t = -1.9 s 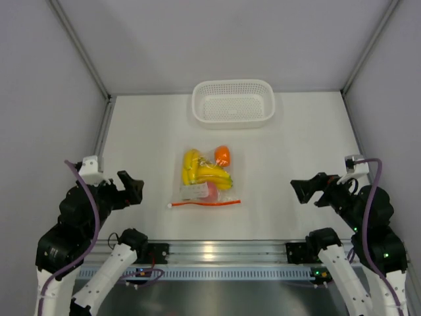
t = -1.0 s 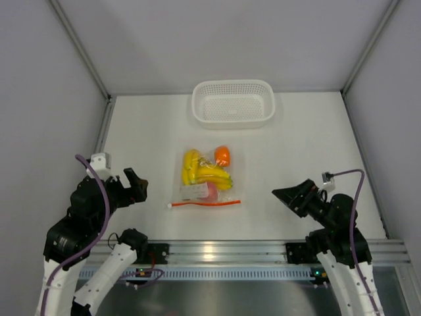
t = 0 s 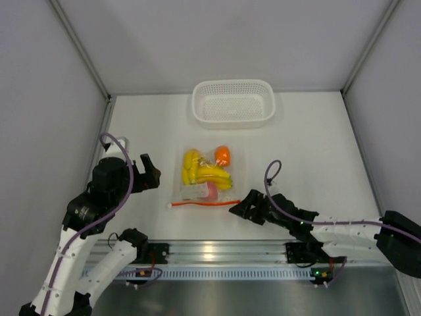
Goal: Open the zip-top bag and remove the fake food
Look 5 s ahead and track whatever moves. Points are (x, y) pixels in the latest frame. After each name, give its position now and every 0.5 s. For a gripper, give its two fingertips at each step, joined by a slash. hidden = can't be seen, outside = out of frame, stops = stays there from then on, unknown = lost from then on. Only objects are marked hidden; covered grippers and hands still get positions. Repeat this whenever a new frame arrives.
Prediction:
clear zip-top bag with red zipper: (207, 176) (205, 175) (202, 173) (203, 170) (229, 186) (232, 197) (230, 201) (229, 201) (223, 189) (219, 167) (216, 156)
pink fake peach: (208, 192) (206, 190) (205, 188) (208, 175) (226, 180) (235, 195) (239, 200) (240, 198) (236, 184) (232, 160) (229, 147)
orange fake persimmon: (222, 156) (220, 155) (216, 151) (200, 140) hidden (203, 183) (196, 195) (196, 198) (191, 193) (188, 183) (185, 174)
large fake banana bunch: (213, 176) (211, 175) (209, 173) (209, 162) (237, 190) (226, 196) (223, 206) (224, 206) (222, 197) (221, 179) (220, 167)
small fake banana bunch: (191, 167) (188, 165) (186, 165) (193, 172) (221, 187) (240, 203) (245, 207) (245, 205) (229, 185) (217, 160) (212, 148)
robot's left gripper: (134, 176)/(159, 172) (137, 176)/(162, 173) (139, 176)/(164, 174) (140, 164)/(165, 163) (174, 147)/(192, 155) (205, 140)/(215, 157) (228, 166)/(231, 191) (230, 180)/(230, 186) (225, 170)/(225, 170) (216, 145)/(216, 145) (212, 129)/(212, 129)
robot's right gripper: (230, 209)/(241, 213) (218, 196)/(225, 199) (220, 192)/(220, 192) (217, 165)/(217, 165) (232, 166)/(232, 166) (239, 182)/(239, 181) (233, 189)/(234, 189) (234, 188)/(234, 187) (250, 188)/(264, 165) (267, 176)/(290, 171) (259, 157)/(277, 155)

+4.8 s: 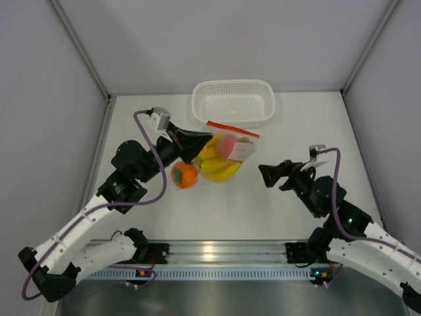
clear zip-top bag with red zipper: (214, 156) (219, 155) (222, 160) (220, 166) (216, 174) (214, 179) (214, 175) (214, 177) (216, 179) (217, 180) (221, 182)
pink fake peach: (227, 146) (233, 148) (237, 156) (237, 164) (231, 173) (225, 180) (221, 175) (220, 176) (221, 178) stops
orange fake persimmon: (184, 174) (188, 172) (190, 174) (190, 178) (192, 186) (196, 194) (199, 189) (201, 190) (201, 191) (203, 193) (206, 191)
large fake banana bunch: (218, 167) (222, 168) (225, 175) (224, 181) (219, 186) (212, 187) (208, 177) (206, 177) (207, 179) (208, 180) (212, 181)
small fake banana bunch: (210, 147) (216, 148) (219, 154) (218, 160) (220, 176) (225, 196) (227, 193) (228, 193) (229, 195) (231, 197) (232, 197)
robot's left gripper: (211, 134)/(211, 134) (219, 131)/(219, 131) (226, 138)/(226, 138) (227, 143)/(227, 143) (213, 152)/(213, 152) (200, 164)/(210, 170) (181, 132)/(201, 142) (211, 143)/(220, 165) (221, 152)/(227, 171) (222, 150)/(228, 173) (218, 153)/(224, 176)
robot's right gripper: (261, 164)/(281, 163) (262, 156)/(275, 151) (258, 161)/(270, 143) (254, 166)/(254, 165) (247, 162)/(248, 162) (241, 172)/(241, 172) (236, 167)/(236, 167) (234, 168)/(234, 168) (234, 170)/(234, 170) (237, 173)/(237, 173) (238, 171)/(238, 170)

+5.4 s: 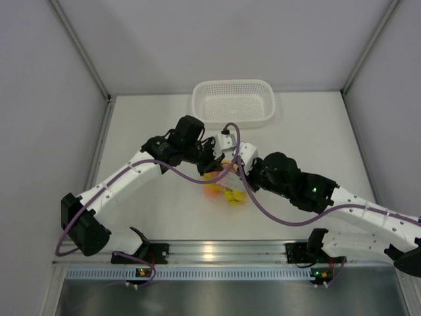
clear zip-top bag with red zipper: (226, 184) (226, 185) (229, 186) (231, 186) (233, 185) (234, 181) (237, 182) (233, 187) (227, 191) stops
orange fake persimmon: (211, 189) (207, 189) (209, 189) (212, 190) (214, 189) (214, 186) (219, 190) (218, 195) (212, 194) (211, 191) (211, 189)
large fake banana bunch: (218, 180) (224, 180) (228, 180) (231, 180) (232, 179) (233, 177) (236, 177) (234, 191) (227, 201) stops
small fake banana bunch: (235, 196) (232, 198) (233, 199) (236, 201) (238, 200) (240, 196) (244, 197) (241, 197) (236, 197) stops
robot's left gripper: (222, 168)/(222, 169) (223, 170)/(223, 170) (224, 172)/(224, 173) (226, 170)/(226, 170) (227, 165)/(227, 166) (228, 162)/(228, 162) (229, 163)/(229, 163) (226, 168)/(226, 170) (229, 160)/(230, 177) (247, 168)/(245, 186) (248, 174)/(246, 185)
robot's right gripper: (237, 172)/(237, 172) (238, 180)/(245, 169) (260, 187)/(271, 175) (255, 184)/(259, 178) (257, 185)/(267, 172) (258, 176)/(263, 172) (259, 173)/(262, 171) (251, 175)/(252, 174) (244, 185)/(244, 184) stops

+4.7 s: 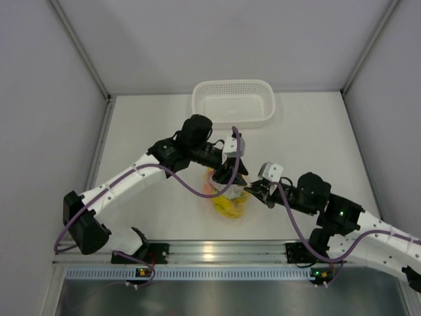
clear zip-top bag with red zipper: (226, 192) (226, 192) (226, 189) (225, 186) (228, 189) (228, 198) (228, 200) (228, 201) (228, 199) (238, 194) (250, 184)
pink fake peach: (217, 182) (217, 182) (218, 180) (217, 181) (219, 193) (215, 202) (216, 203) (216, 201) (216, 196) (225, 193) (239, 184)
orange fake persimmon: (211, 189) (211, 189) (210, 188) (213, 195) (224, 200) (224, 217) (225, 219) (225, 218) (224, 215) (236, 212) (246, 204)
large fake banana bunch: (226, 203) (227, 203) (227, 201) (233, 196) (242, 197) (243, 208) (244, 209) (242, 210) (239, 209) (250, 205) (264, 198)
small fake banana bunch: (236, 200) (236, 200) (235, 197) (235, 189) (233, 184) (229, 188) (229, 189) (230, 191) (232, 190) (240, 187) (250, 180)
robot's left gripper: (248, 174)/(246, 184) (247, 176)/(246, 185) (247, 180)/(247, 180) (244, 167)/(244, 167) (240, 169)/(240, 169) (240, 174)/(240, 174) (239, 178)/(239, 178) (240, 170)/(239, 180) (242, 174)/(242, 177) (242, 173)/(242, 174) (228, 161)/(228, 162)
robot's right gripper: (244, 187)/(245, 185) (245, 186)/(246, 185) (246, 187)/(249, 181) (243, 178)/(250, 169) (240, 177)/(251, 162) (238, 181)/(239, 177) (238, 180)/(239, 180) (235, 179)/(235, 179) (237, 178)/(237, 177) (244, 173)/(244, 173) (270, 160)/(271, 160)

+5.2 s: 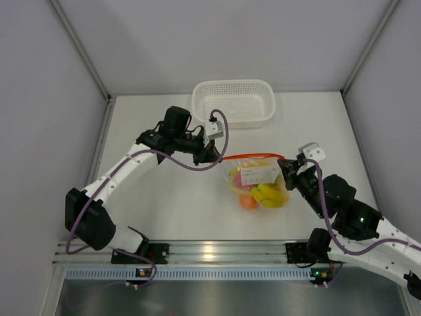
clear zip-top bag with red zipper: (255, 180) (259, 182) (256, 188) (254, 190) (249, 188) (225, 179) (199, 174) (195, 180) (194, 183) (189, 185) (186, 186)
pink fake peach: (244, 180) (247, 178) (242, 183) (237, 187) (233, 189) (217, 184) (202, 181) (203, 188) (199, 193) (195, 196) (191, 196)
orange fake persimmon: (249, 201) (252, 201) (253, 207) (253, 209) (249, 208) (215, 194) (179, 187) (180, 203) (180, 204) (178, 203) hidden
large fake banana bunch: (270, 194) (270, 197) (265, 203) (264, 204) (260, 199) (234, 179) (203, 163) (197, 169) (191, 170) (187, 170) (184, 169)
small fake banana bunch: (253, 176) (260, 179) (262, 185) (259, 186) (256, 193) (223, 192) (188, 187) (190, 194) (186, 197) (182, 199) (180, 201)
robot's left gripper: (221, 159)/(221, 159) (214, 154)/(216, 161) (233, 156)/(234, 167) (238, 160)/(239, 170) (238, 171)/(238, 171) (217, 153)/(217, 153) (197, 169)/(197, 169) (201, 163)/(201, 163) (198, 166)/(198, 166) (193, 170)/(193, 169) (192, 173)/(192, 173)
robot's right gripper: (280, 158)/(280, 158) (279, 160)/(279, 160) (264, 173)/(264, 173) (260, 176)/(260, 175) (260, 174)/(260, 174) (252, 163)/(257, 159) (234, 157)/(244, 153) (208, 173)/(220, 169) (195, 188)/(209, 180) (190, 195)/(203, 188) (187, 198)/(200, 194)

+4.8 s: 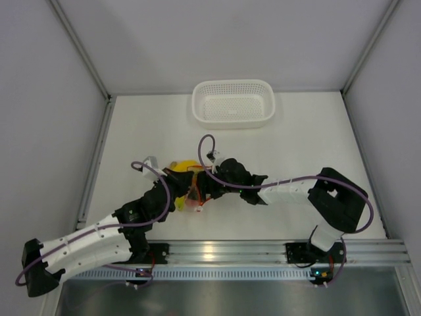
clear zip-top bag with red zipper: (187, 186) (185, 186) (183, 186) (183, 185) (186, 184) (192, 183) (198, 182) (200, 182) (200, 182) (201, 182) (201, 186)
pink fake peach: (193, 197) (189, 195) (188, 192) (197, 186) (221, 166) (247, 136) hidden (257, 105) (251, 103) (244, 103) (245, 100)
orange fake persimmon: hidden (160, 191) (159, 191) (159, 189) hidden hidden (185, 209) stops
large fake banana bunch: (185, 170) (183, 169) (182, 169) (182, 168) (185, 169) (192, 172) (200, 177) (202, 178) (202, 177) (203, 177) (204, 182)
small fake banana bunch: (180, 201) hidden hidden hidden hidden (184, 195) (191, 197) (193, 197) stops
robot's left gripper: (191, 171)/(191, 171) (192, 175)/(192, 175) (189, 176)/(189, 176) (190, 177)/(190, 177) (191, 172)/(191, 172) (192, 167)/(192, 167) (193, 164)/(193, 164) (193, 164)/(193, 164) (192, 162)/(192, 162) (196, 163)/(196, 163) (203, 167)/(203, 167)
robot's right gripper: (189, 197)/(202, 192) (186, 199)/(200, 197) (187, 196)/(196, 195) (194, 189)/(205, 185) (215, 185)/(226, 180) (245, 138)/(259, 137) (244, 99)/(257, 98) (241, 102)/(261, 100) (239, 109)/(251, 106) (210, 162)/(215, 156) (202, 171)/(207, 162)

